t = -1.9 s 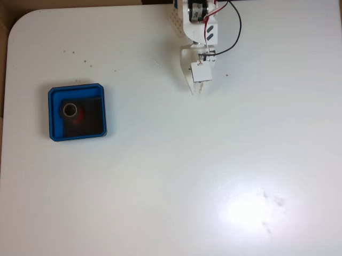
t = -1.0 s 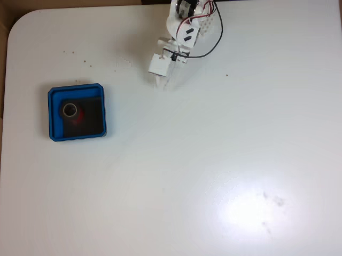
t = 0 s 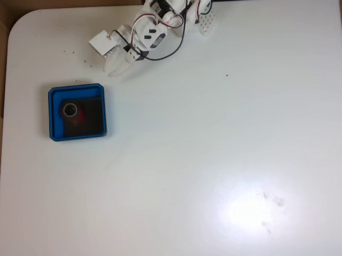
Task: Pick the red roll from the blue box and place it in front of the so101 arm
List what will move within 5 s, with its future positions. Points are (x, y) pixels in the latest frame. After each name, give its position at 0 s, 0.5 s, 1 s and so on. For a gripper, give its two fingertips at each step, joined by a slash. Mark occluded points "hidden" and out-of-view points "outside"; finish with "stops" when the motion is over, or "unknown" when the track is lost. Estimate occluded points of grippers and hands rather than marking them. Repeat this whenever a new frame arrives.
red tape roll: (72, 111) (72, 111) (72, 111) (72, 111) (72, 111) (73, 109) (74, 109) (72, 107) (101, 101) (131, 96) (162, 93)
gripper: (104, 73)/(104, 73) (78, 86)/(78, 87) (72, 94)/(72, 94) (62, 108)/(62, 109) (67, 110)/(67, 122) (75, 111)/(74, 123) (77, 111)/(77, 121) (76, 111)/(76, 112) (53, 103)/(53, 104) (101, 105)/(102, 106) (169, 106)/(169, 107)

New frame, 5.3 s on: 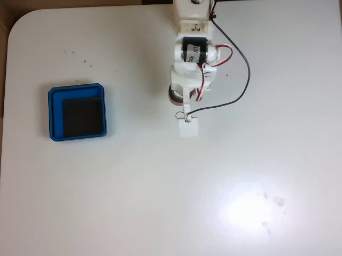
red tape roll: (181, 94) (184, 115) (183, 124) (184, 113) (186, 109) (190, 107) (193, 105) stops
gripper: (185, 102)/(186, 103) (191, 119)/(192, 120) (190, 126)/(191, 127) (190, 120)/(191, 120) (203, 107)/(204, 107) (203, 111)/(203, 111) (200, 110)/(201, 111) (200, 110)/(203, 111) (200, 111)/(205, 113) (202, 111)/(207, 112) (201, 99)/(207, 99)

